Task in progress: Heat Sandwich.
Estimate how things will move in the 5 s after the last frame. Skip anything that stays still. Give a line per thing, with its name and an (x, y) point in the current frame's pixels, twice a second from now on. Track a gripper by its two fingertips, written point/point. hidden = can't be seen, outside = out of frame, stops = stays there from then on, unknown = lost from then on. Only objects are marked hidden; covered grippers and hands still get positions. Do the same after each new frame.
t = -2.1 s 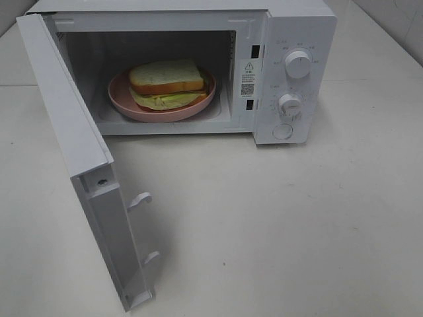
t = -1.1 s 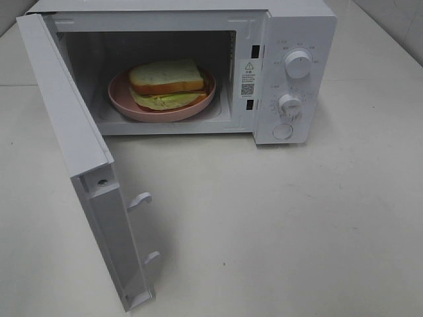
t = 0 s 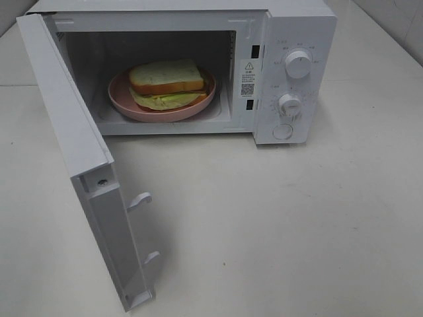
white microwave door: (79, 152) (79, 152) (79, 152) (79, 152) (79, 152) (79, 152) (79, 152) (98, 140) (128, 121) (140, 105) (146, 93)
left gripper: outside outside outside outside outside outside (11, 114)/(14, 122) (41, 112)/(43, 120) (90, 110)/(92, 118) (130, 94)/(132, 101) (166, 76)/(168, 82)

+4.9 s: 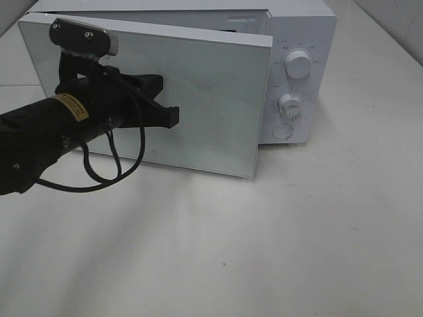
white microwave door: (146, 94) (147, 88) (148, 84) stops
left gripper: (159, 79)/(162, 85) (191, 65)/(194, 71) (213, 58)/(216, 63) (225, 55)/(229, 60) (229, 54)/(232, 58) (222, 57)/(225, 62) (211, 75)/(214, 80) (213, 112)/(216, 118) (177, 145)/(178, 153) (88, 164)/(86, 174) outside

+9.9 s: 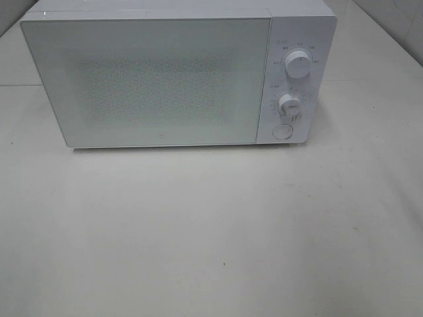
right gripper: outside (395, 76)/(399, 66) (364, 85)/(368, 76) (338, 97)/(346, 90) (313, 114)/(331, 114) (297, 125)/(322, 128) (292, 120)/(321, 122) (275, 108)/(308, 109) (266, 106)/(303, 106) (269, 103)/(304, 104) (274, 104)/(303, 104)

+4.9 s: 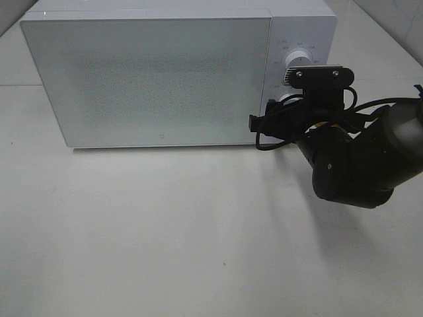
right gripper: (272, 104)/(303, 104) (278, 104)/(300, 104) (278, 104)/(300, 106) (281, 98)/(298, 111) (286, 96)/(293, 114) (290, 94)/(290, 116) (291, 94)/(288, 116) (292, 92)/(287, 120) (293, 90)/(285, 127) (290, 96)/(280, 130) (287, 103)/(275, 133)

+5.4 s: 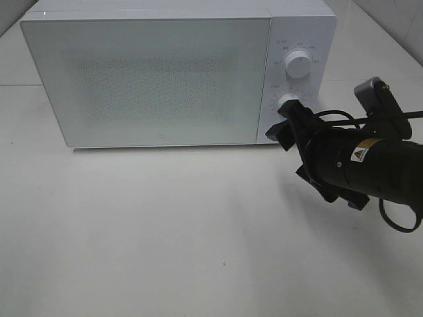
right gripper: (285, 108)/(270, 135) (278, 144)/(263, 165) (302, 162)/(299, 176) (346, 168)/(348, 179) outside outside outside outside outside outside outside

